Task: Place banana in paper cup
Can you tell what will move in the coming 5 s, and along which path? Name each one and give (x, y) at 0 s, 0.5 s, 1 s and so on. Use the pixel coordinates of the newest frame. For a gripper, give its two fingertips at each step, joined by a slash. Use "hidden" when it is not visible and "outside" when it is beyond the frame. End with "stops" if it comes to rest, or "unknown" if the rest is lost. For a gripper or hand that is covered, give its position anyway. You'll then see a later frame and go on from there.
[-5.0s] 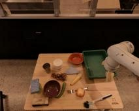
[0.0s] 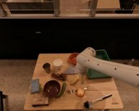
yellow banana: (76, 79) (76, 79) (76, 79) (76, 79) (76, 79) (76, 79) (76, 79) (76, 79) (76, 79) (74, 78) (73, 77)
robot's right gripper: (81, 82)/(76, 68) (78, 82)/(73, 69) (76, 83)/(72, 69) (76, 84)/(71, 71) (76, 85)/(71, 72) (74, 83)/(71, 76) (73, 80)/(73, 78) (74, 81)/(71, 74) (77, 87)/(69, 75) (78, 86)/(69, 75) (78, 85)/(70, 74)

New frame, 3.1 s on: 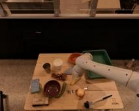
yellow banana: (76, 79) (76, 79) (75, 79) (74, 78) (73, 77) (72, 77) (71, 76) (69, 75) (68, 74) (66, 73) (65, 72)
robot's right gripper: (73, 79)/(72, 77) (75, 82)/(71, 73) (77, 87)/(69, 76) (78, 85)/(69, 75) (77, 85)/(70, 74) (75, 83)/(72, 75) (74, 79)/(73, 78) (74, 78)/(74, 77) (74, 74)/(73, 73) (72, 73)/(71, 72) (71, 71)/(70, 69)

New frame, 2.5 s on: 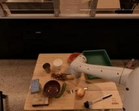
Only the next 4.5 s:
yellow banana: (72, 77) (71, 76) (69, 75) (68, 74) (66, 73) (65, 72) (63, 71) (62, 70) (60, 69) (59, 68)
robot's right gripper: (75, 83)/(72, 75) (74, 79)/(73, 78) (74, 78)/(74, 77) (74, 74)/(73, 73) (72, 73)/(71, 72) (71, 71)/(70, 69) (68, 68)/(68, 67) (65, 66)/(65, 65) (63, 64)/(63, 64) (61, 63)/(60, 62)

